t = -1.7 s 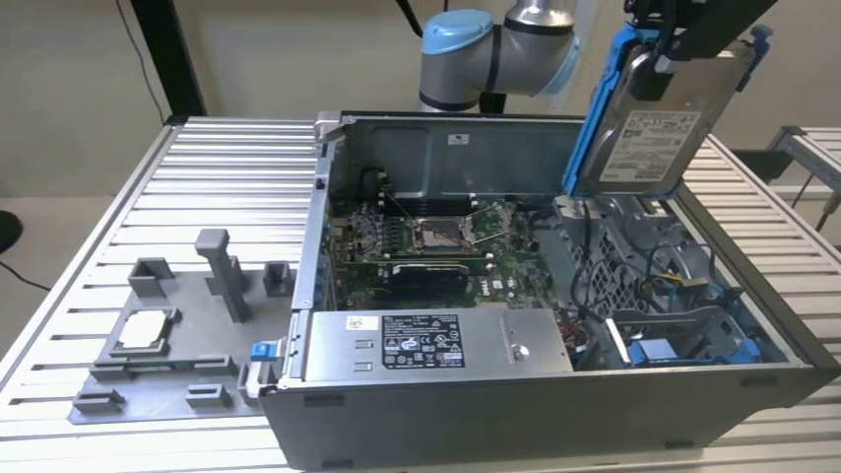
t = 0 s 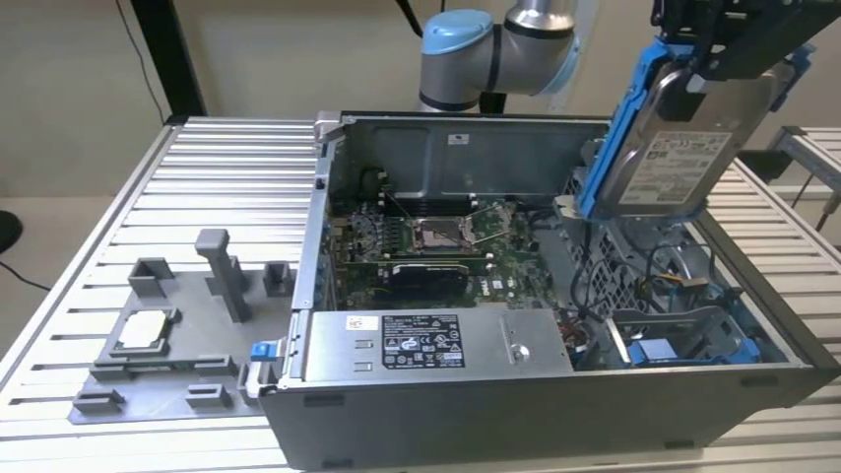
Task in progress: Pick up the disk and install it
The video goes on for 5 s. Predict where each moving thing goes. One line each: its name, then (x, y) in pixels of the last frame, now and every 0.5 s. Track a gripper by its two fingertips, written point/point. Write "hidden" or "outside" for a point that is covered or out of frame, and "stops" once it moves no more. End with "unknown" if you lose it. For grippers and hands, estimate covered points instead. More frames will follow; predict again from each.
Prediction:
hard disk in blue caddy: (683, 134) (686, 130) (689, 128) (694, 129) (708, 141) (719, 151) (721, 153) (721, 154) (721, 154) (724, 158) (738, 177)
gripper: (669, 105)/(669, 105) (672, 100)/(672, 100) (674, 97)/(674, 97) (682, 100)/(682, 100) (698, 111)/(698, 111) (711, 123)/(711, 123) (712, 123)/(712, 123) (712, 123)/(712, 123) (711, 123)/(711, 123) (715, 126)/(715, 126) (729, 146)/(729, 146)

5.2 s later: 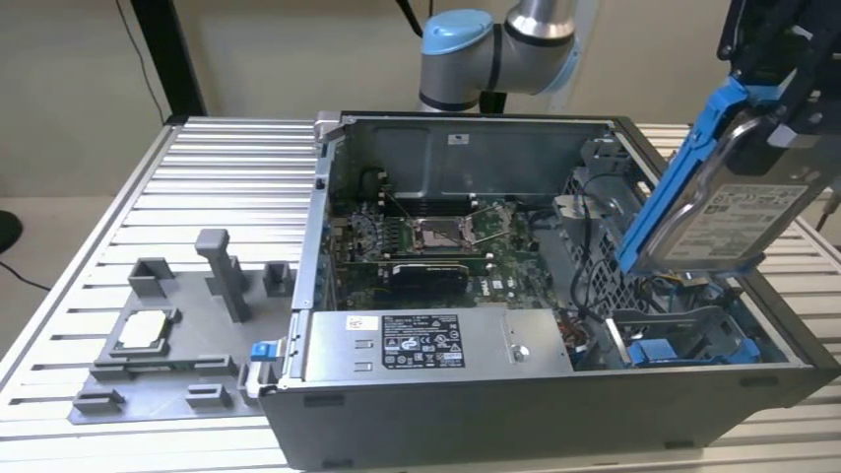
hard disk in blue caddy: (744, 185) (752, 205) (755, 222) (753, 236) (746, 246) (739, 255) (732, 264) (729, 267) (727, 269) (725, 270) (720, 276)
gripper: (736, 156)/(736, 156) (747, 177)/(747, 177) (749, 193)/(749, 193) (748, 208)/(748, 208) (743, 219)/(743, 219) (737, 228)/(737, 228) (732, 238)/(732, 238) (730, 244)/(730, 244) (726, 242)/(726, 242) (726, 244)/(726, 244) (720, 251)/(720, 251)

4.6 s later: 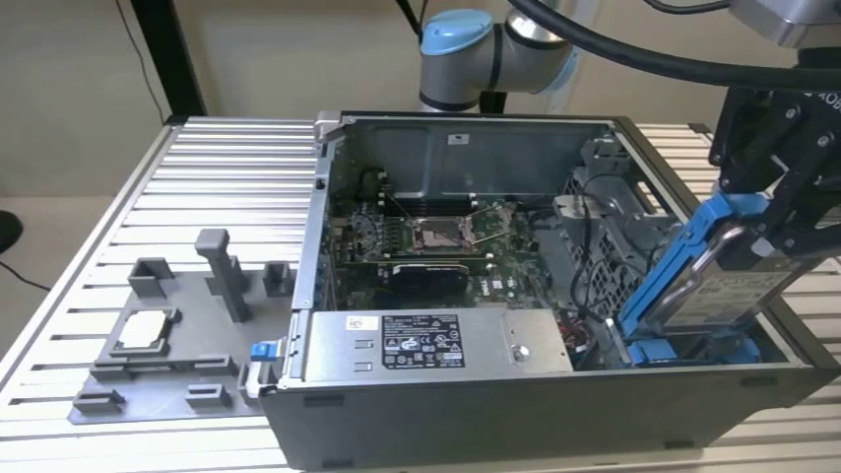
hard disk in blue caddy: (724, 271) (718, 277) (713, 283) (707, 289) (702, 296) (702, 297) (693, 307) (687, 314) stops
gripper: (725, 245)/(725, 245) (719, 252)/(719, 252) (713, 260)/(713, 260) (706, 269)/(706, 269) (700, 276)/(700, 276) stops

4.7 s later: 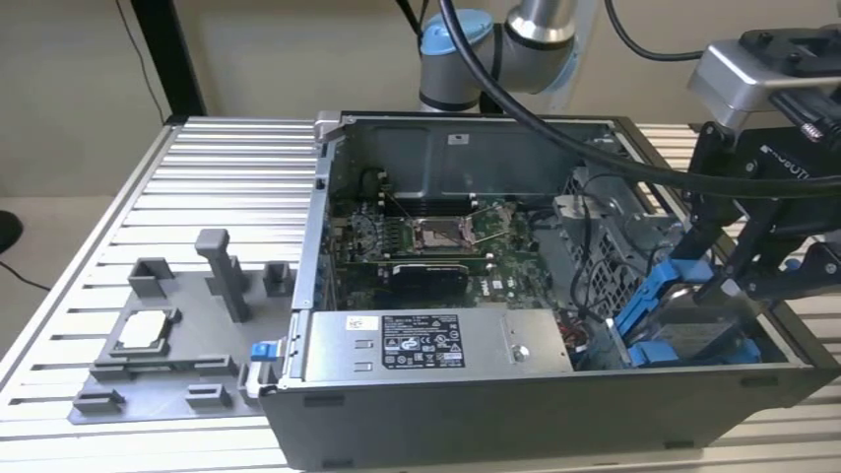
hard disk in blue caddy: (687, 314) (680, 322) (673, 331) (666, 339) (661, 346) stops
gripper: (698, 277)/(698, 277) (700, 273)/(700, 273) (701, 272)/(701, 272) (701, 272)/(701, 272) (702, 274)/(702, 274) (703, 274)/(703, 274) (703, 274)/(703, 274) (703, 274)/(703, 274) (703, 274)/(703, 274) (705, 272)/(705, 272) (686, 223)/(742, 309)

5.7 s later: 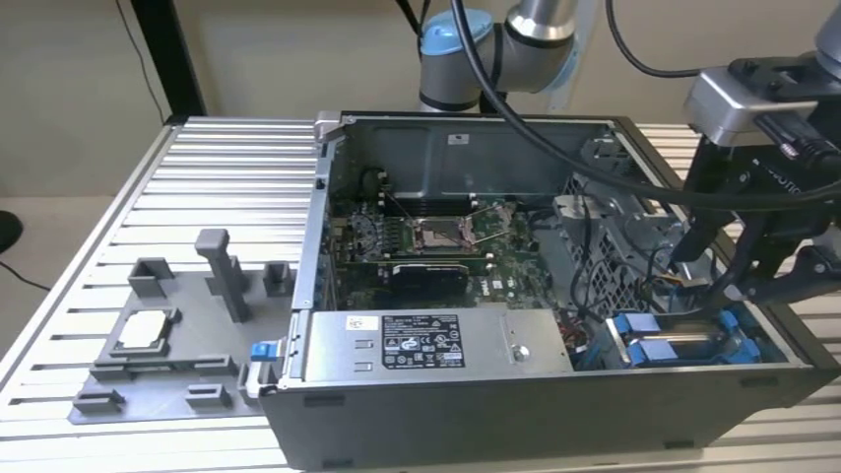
gripper: (682, 231)/(737, 315) (677, 227)/(729, 307) (677, 221)/(728, 297) (680, 225)/(731, 301) (678, 230)/(729, 306) stops

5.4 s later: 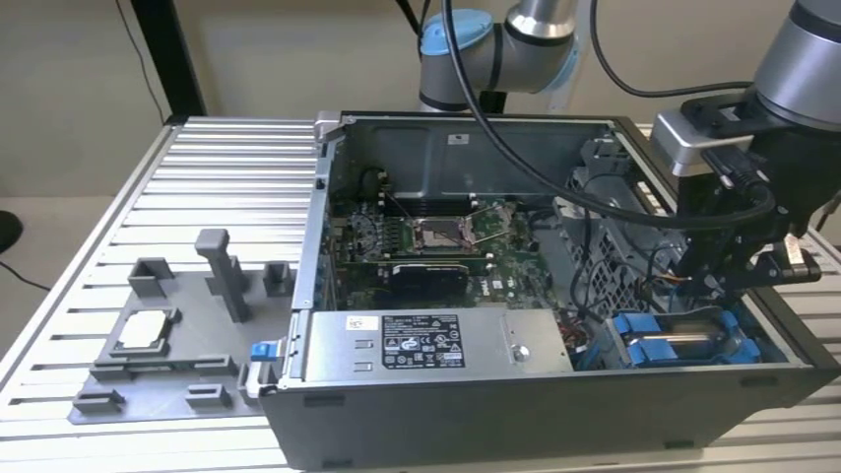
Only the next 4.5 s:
gripper: (695, 280)/(695, 280) (695, 280)/(695, 280) (695, 280)/(695, 280) (694, 280)/(694, 280) (696, 284)/(696, 284) (699, 295)/(699, 295) (696, 302)/(696, 302) (701, 303)/(701, 303) (700, 304)/(700, 304) (712, 303)/(712, 303)

